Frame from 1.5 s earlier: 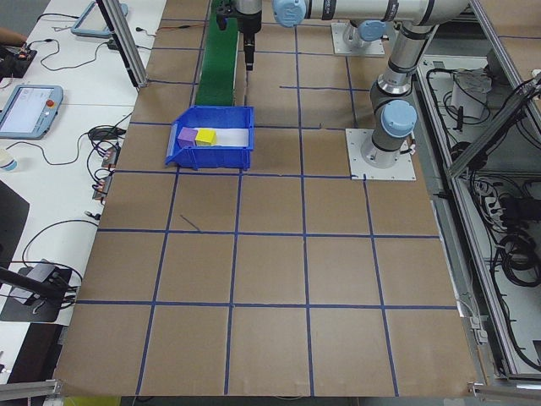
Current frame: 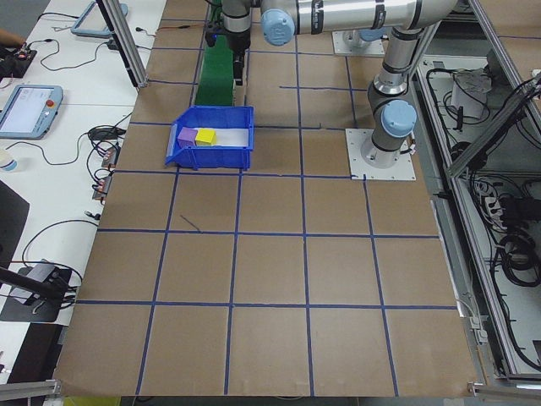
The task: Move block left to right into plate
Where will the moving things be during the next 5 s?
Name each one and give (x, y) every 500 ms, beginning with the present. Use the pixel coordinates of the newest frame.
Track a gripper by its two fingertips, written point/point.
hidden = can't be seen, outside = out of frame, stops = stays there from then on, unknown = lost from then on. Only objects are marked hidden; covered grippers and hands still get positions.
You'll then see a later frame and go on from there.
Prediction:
yellow block: (205, 139) (205, 139) (205, 139) (205, 139) (205, 139) (206, 133) (208, 109) (210, 85) (213, 87) stops
robot's left gripper: (239, 84)/(241, 68) (214, 112)/(219, 96) (202, 132)/(209, 116) (203, 140)/(210, 125) (206, 144)/(211, 132) (207, 144)/(210, 135) (203, 125)/(207, 116) (213, 91)/(215, 83) (217, 88)/(220, 80) (215, 96)/(221, 82) (212, 89)/(218, 75)

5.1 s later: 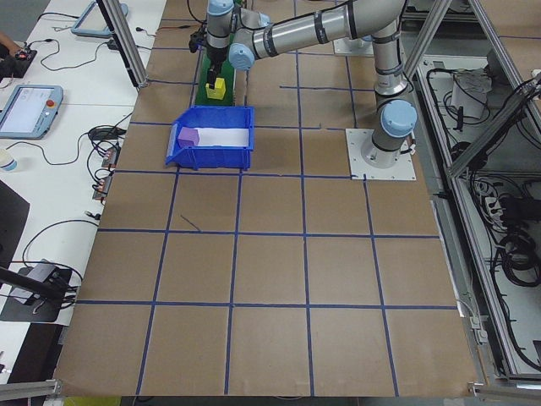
yellow block: (216, 88) (216, 83) (216, 78) (217, 73) (218, 67) (219, 62) (220, 58) hidden hidden hidden hidden
purple block: (188, 138) (188, 138) (188, 138) (188, 138) (188, 138) (188, 138) (188, 136) (198, 114) (209, 92) (214, 86) (216, 90)
robot's left gripper: (212, 88)/(218, 73) (202, 88)/(209, 74) (190, 118)/(199, 102) (181, 135)/(189, 119) (183, 142)/(190, 125) (186, 144)/(191, 134) (183, 141)/(188, 131) (187, 117)/(191, 107) (204, 85)/(206, 76) (213, 95)/(216, 81) (211, 93)/(215, 78)
robot's right gripper: outside outside outside outside outside (224, 5)/outside (223, 6)/(224, 0) (222, 7)/(223, 2) stops

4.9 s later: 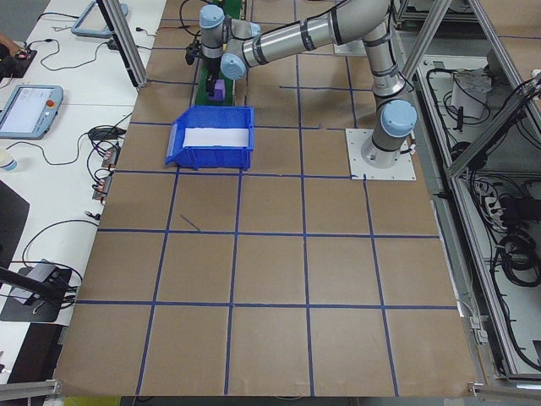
purple block: (216, 90) (217, 85) (217, 79) (218, 74) (218, 69) (219, 64) (220, 59) (220, 55) (221, 50) (222, 45) (222, 41)
robot's left gripper: (211, 95)/(216, 80) (218, 75)/(222, 60) (240, 56)/(244, 40) (254, 60)/(257, 45) (251, 60)/(253, 44) (246, 59)/(248, 43) stops
robot's right gripper: (220, 9)/(223, 6) (221, 10)/(224, 7) (221, 10)/(224, 7) (220, 11)/(224, 8) (220, 13)/(224, 10) (218, 16)/(223, 13) (222, 20)/(223, 18) (225, 9)/(226, 6) outside outside outside

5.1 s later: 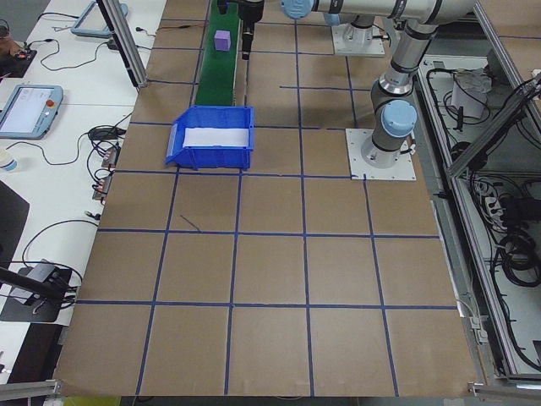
purple block: (222, 41) (223, 36) (223, 32) (224, 28) (225, 23) (225, 20) (225, 17) (226, 14) hidden hidden hidden
robot's right gripper: outside outside outside outside outside outside outside (220, 2)/outside (221, 10)/(225, 8) (228, 13)/(230, 11) outside

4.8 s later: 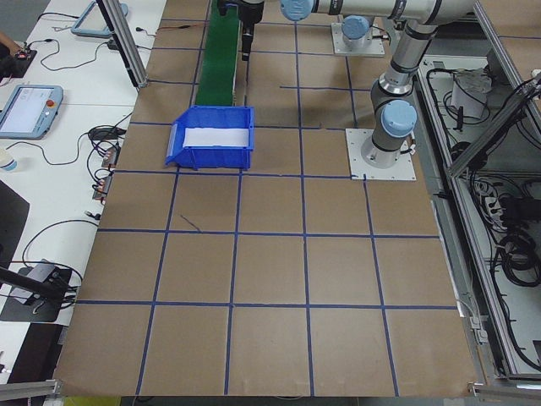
robot's right gripper: (230, 2)/outside outside outside outside outside outside outside outside outside outside outside

